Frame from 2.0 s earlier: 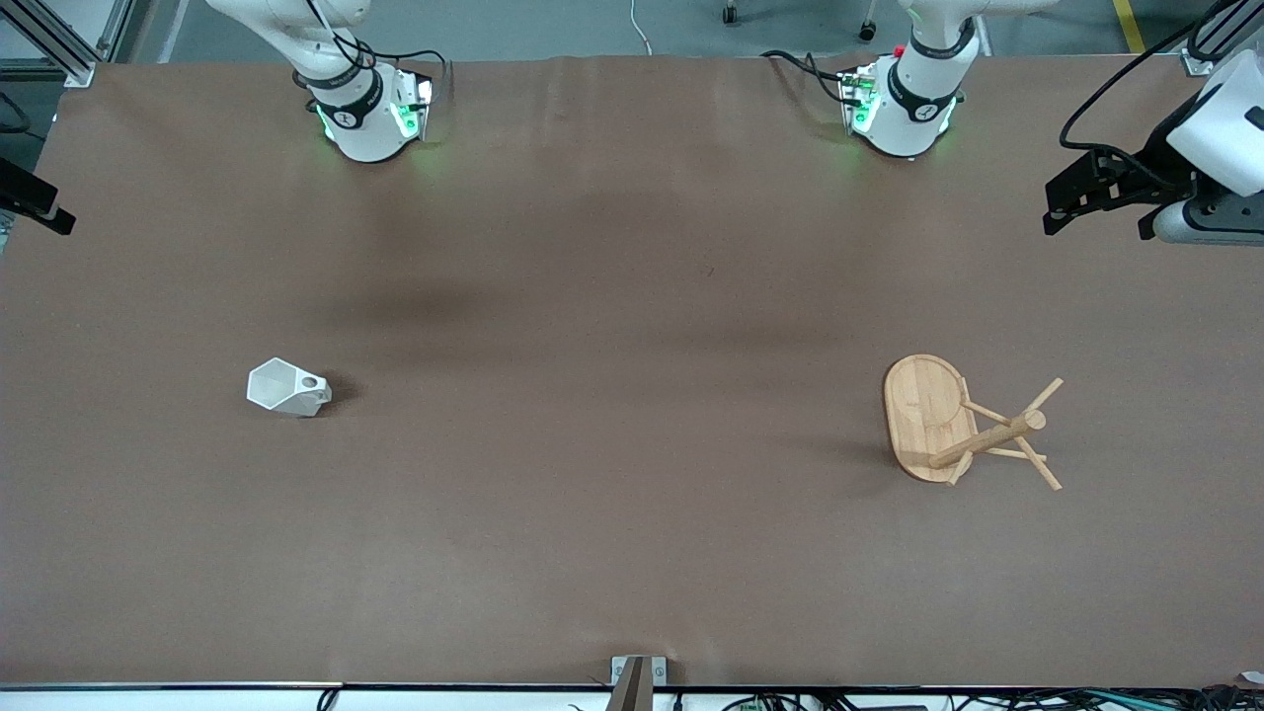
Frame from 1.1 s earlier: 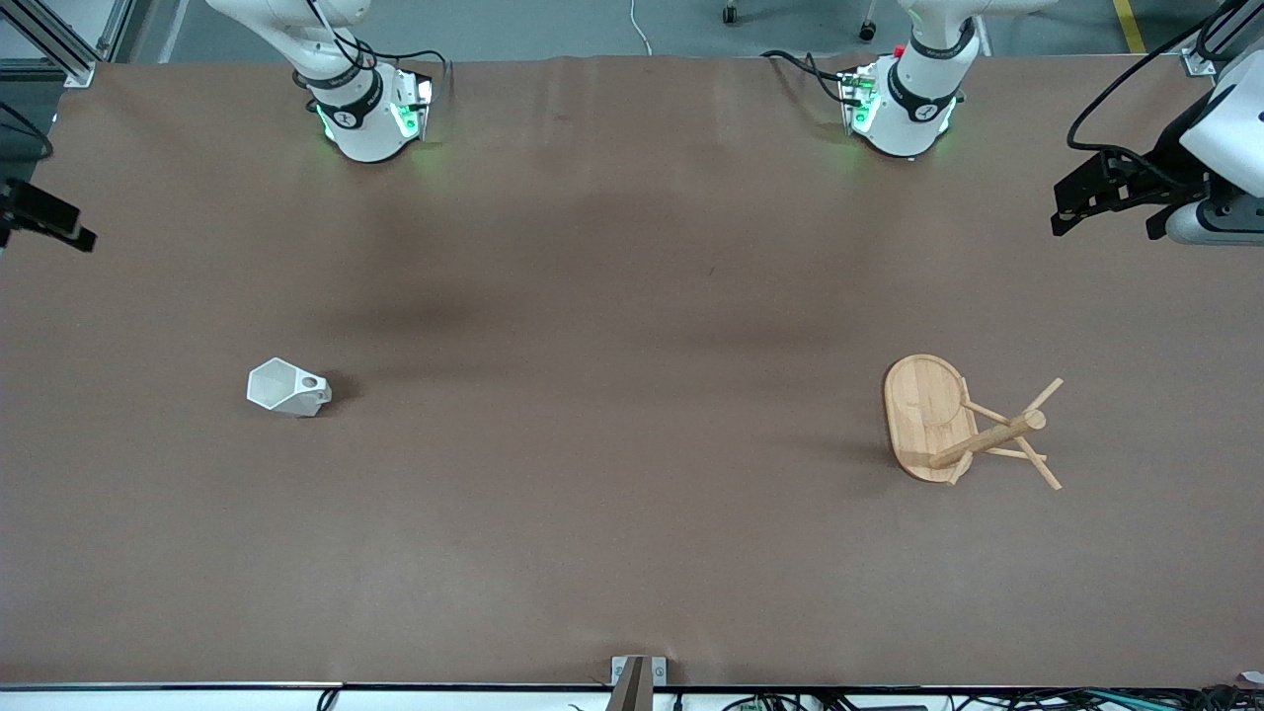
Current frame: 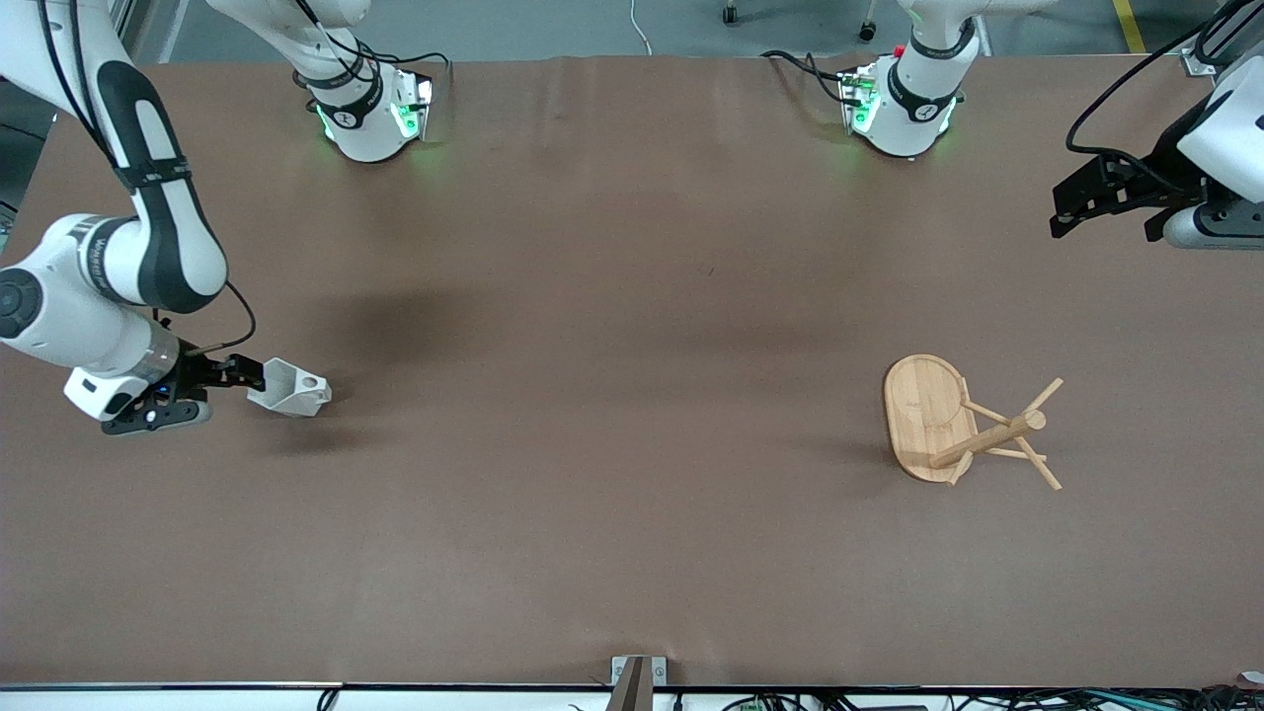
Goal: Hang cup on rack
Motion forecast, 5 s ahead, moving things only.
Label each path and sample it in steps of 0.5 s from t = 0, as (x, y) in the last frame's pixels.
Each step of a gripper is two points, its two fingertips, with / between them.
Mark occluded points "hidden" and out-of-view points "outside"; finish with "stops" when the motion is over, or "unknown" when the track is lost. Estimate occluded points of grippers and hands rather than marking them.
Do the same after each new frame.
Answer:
white faceted cup: (288, 387) (288, 387) (286, 389) (384, 365) (486, 339) (571, 307) (650, 272) (699, 250) (705, 247) stops
robot's left gripper: (1057, 231)/(1144, 234) (1057, 231)/(1143, 234) (1056, 231)/(1143, 234) (1052, 234)/(1138, 238) (1051, 237)/(1137, 238) (1051, 196)/(1133, 234) (1001, 164)/(1051, 234) (892, 175)/(908, 248) (796, 193)/(814, 263) (736, 198)/(755, 266) (724, 205)/(745, 272)
robot's right gripper: (203, 395)/(257, 385) (234, 399)/(275, 390) (256, 399)/(267, 397) (290, 388)/(292, 388) (458, 358)/(460, 357) (605, 303)/(606, 302) (677, 265)/(678, 264) (694, 258)/(695, 258) (702, 254)/(703, 254) stops

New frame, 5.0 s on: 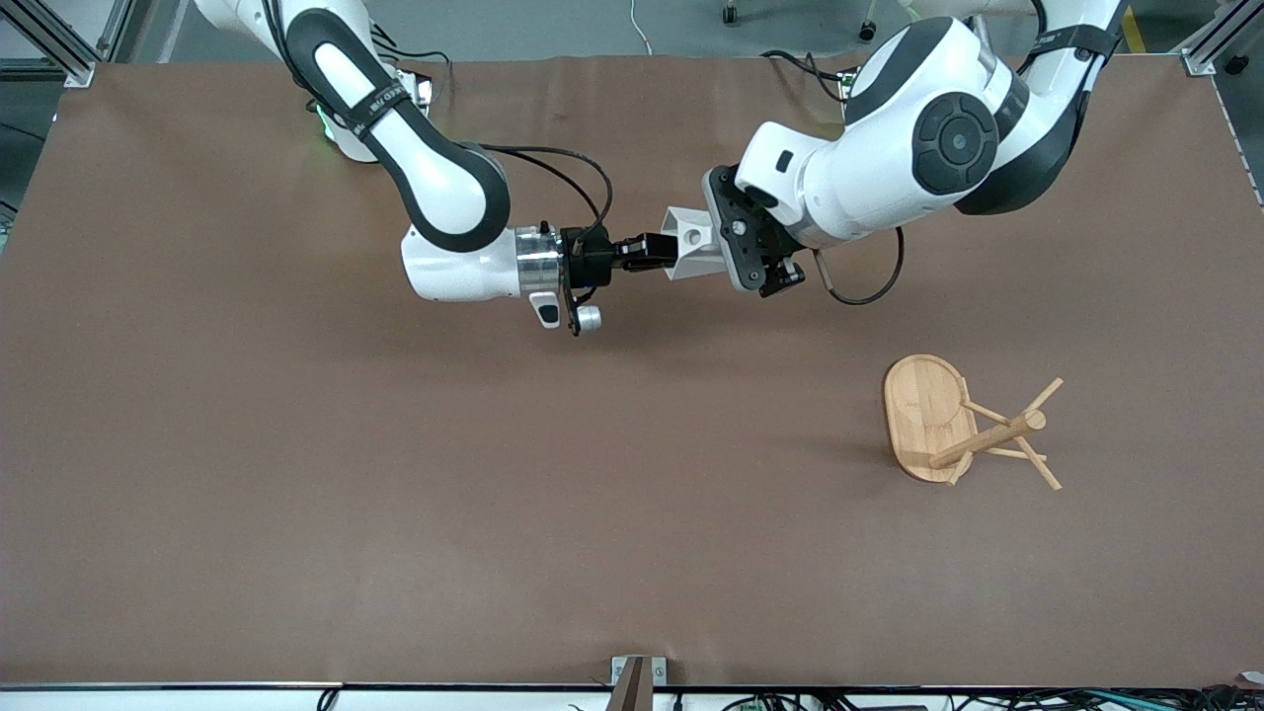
white faceted cup: (709, 243) (715, 241) (727, 250) (740, 261) (776, 291) (851, 348) (895, 377) (925, 395) (943, 399) (957, 404) (965, 410)
robot's left gripper: (724, 205)/(745, 272) (724, 204)/(744, 269) (739, 208)/(753, 258) (745, 210)/(759, 259) (794, 242)/(815, 287) (866, 308)/(900, 340) (899, 339)/(935, 363) (914, 353)/(950, 373) (932, 357)/(969, 377) (940, 359)/(977, 377) (946, 366)/(981, 380)
robot's right gripper: (707, 249)/(708, 248) (714, 246)/(715, 245) (717, 243)/(718, 242) (718, 244)/(721, 243) (666, 305)/(677, 298) (528, 415)/(551, 410) (321, 439)/(361, 423) (164, 421)/(228, 404) (93, 349)/(164, 358) outside/(57, 275) outside/(56, 278)

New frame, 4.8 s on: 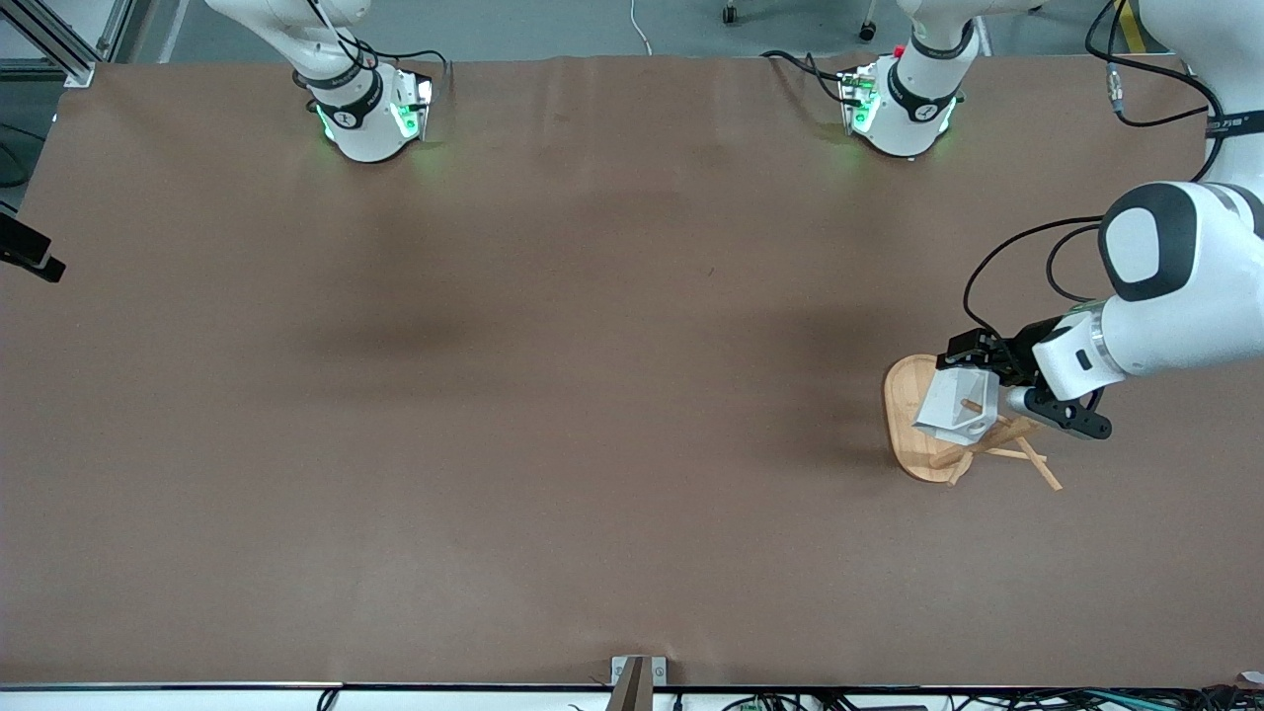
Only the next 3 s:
white faceted cup: (958, 407) (977, 415) (968, 434) stops
robot's left gripper: (942, 364)/(978, 379) (958, 362)/(1002, 379) (998, 341)/(1050, 356) (1014, 313)/(1082, 317) (1028, 282)/(1106, 283) (1044, 245)/(1126, 245) (1049, 226)/(1136, 227)

